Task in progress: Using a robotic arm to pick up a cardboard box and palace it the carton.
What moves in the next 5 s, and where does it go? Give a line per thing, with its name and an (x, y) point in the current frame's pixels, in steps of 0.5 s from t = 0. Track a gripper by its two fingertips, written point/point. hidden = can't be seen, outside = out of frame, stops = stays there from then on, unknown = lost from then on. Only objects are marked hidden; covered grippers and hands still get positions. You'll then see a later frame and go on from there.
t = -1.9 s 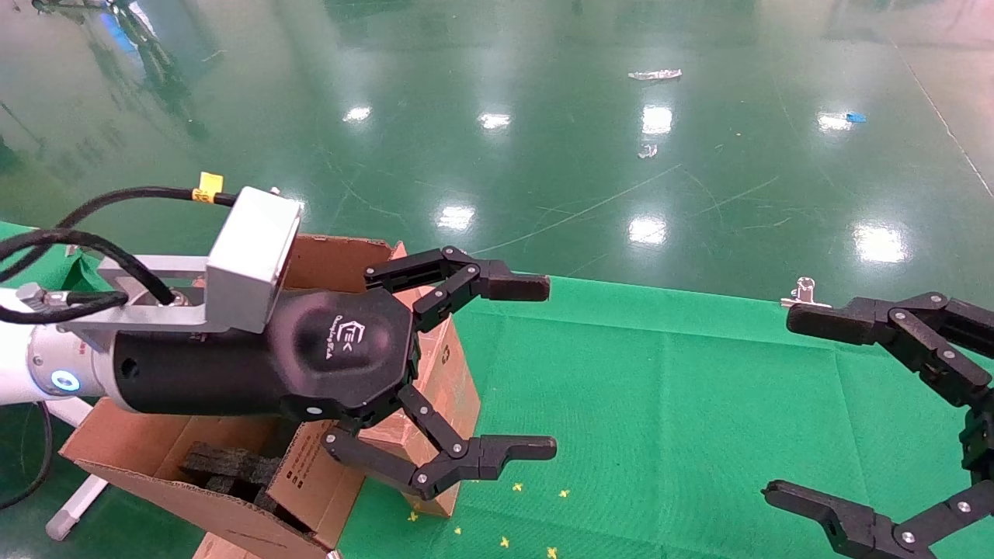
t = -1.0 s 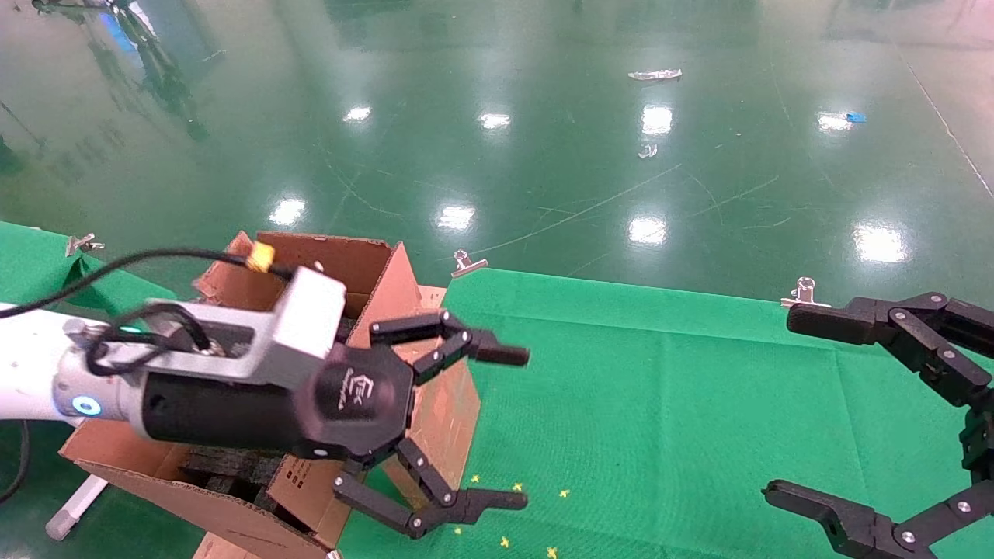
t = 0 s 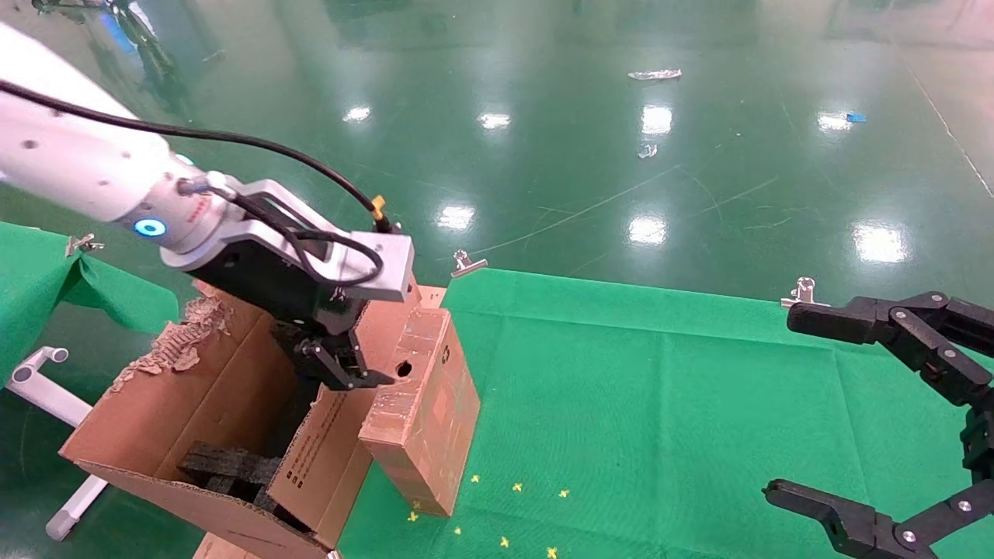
small brown cardboard box: (422, 410) (419, 410) (421, 410) (420, 410) (419, 410) (425, 403) (438, 387) (431, 370) (341, 352) (251, 333) (196, 334)
robot's left gripper: (426, 407)/(445, 335) (391, 437)/(421, 369) (420, 405)/(414, 348) (442, 393)/(409, 366) (451, 406)/(418, 376) (443, 421)/(414, 389) (436, 434)/(420, 410) (425, 332)/(420, 318) (281, 214)/(273, 204) (205, 293)/(195, 288) (206, 342)/(197, 338)
robot's right gripper: outside/(974, 382) outside/(974, 382) outside/(974, 382) outside/(974, 382) outside/(974, 382) outside/(967, 384) (935, 523)/(942, 401) (917, 477)/(921, 430) (915, 458)/(916, 447) (915, 457)/(916, 448) (916, 465)/(918, 440)

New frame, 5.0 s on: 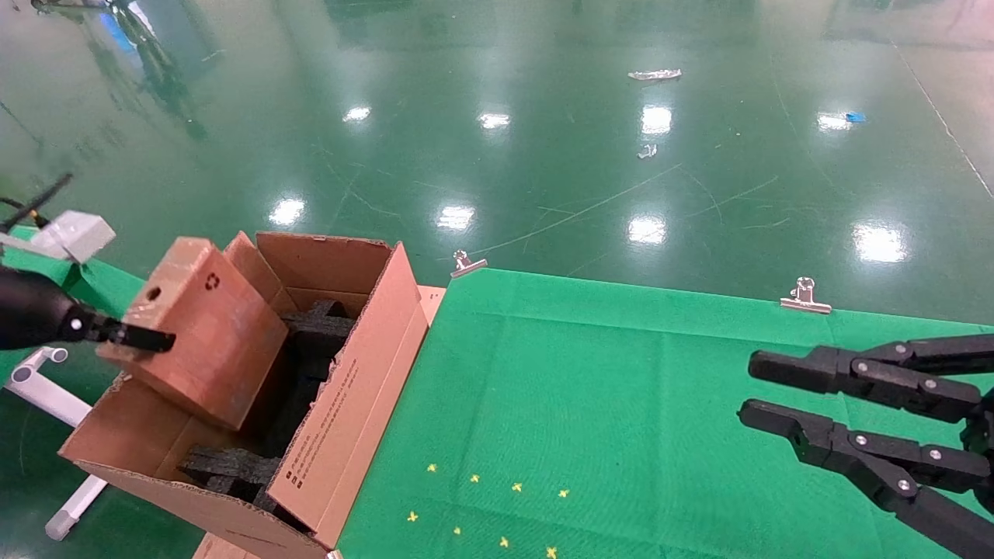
small brown cardboard box: (196, 334) (202, 365) (225, 377) (231, 373) (234, 340) (221, 382) (233, 387) (242, 374) (241, 366) (252, 390) (263, 414)
robot's left gripper: (206, 342)/(197, 338) (216, 383)/(207, 379) (249, 407)/(243, 404) (263, 378)/(259, 376) (251, 353)/(247, 350) (243, 399)/(240, 396) (265, 409)/(262, 407) (268, 392)/(262, 388) (270, 380)/(252, 369) (273, 315)/(241, 294) (299, 263)/(266, 230)
robot's right gripper: (916, 465)/(918, 440) (925, 502)/(931, 413) (952, 550)/(959, 389) outside/(973, 382) stops

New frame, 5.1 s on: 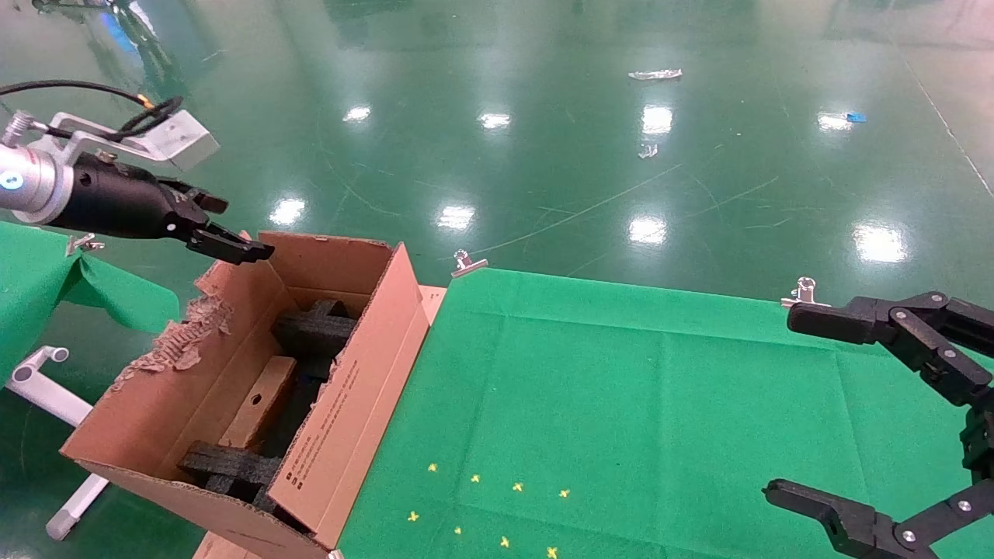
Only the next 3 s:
robot's left gripper: (314, 262)/(283, 227) (426, 295)/(402, 255) (514, 326)/(495, 272) (563, 361)/(551, 280) (568, 433)/(567, 303) (564, 454)/(566, 311) (565, 447)/(566, 309)

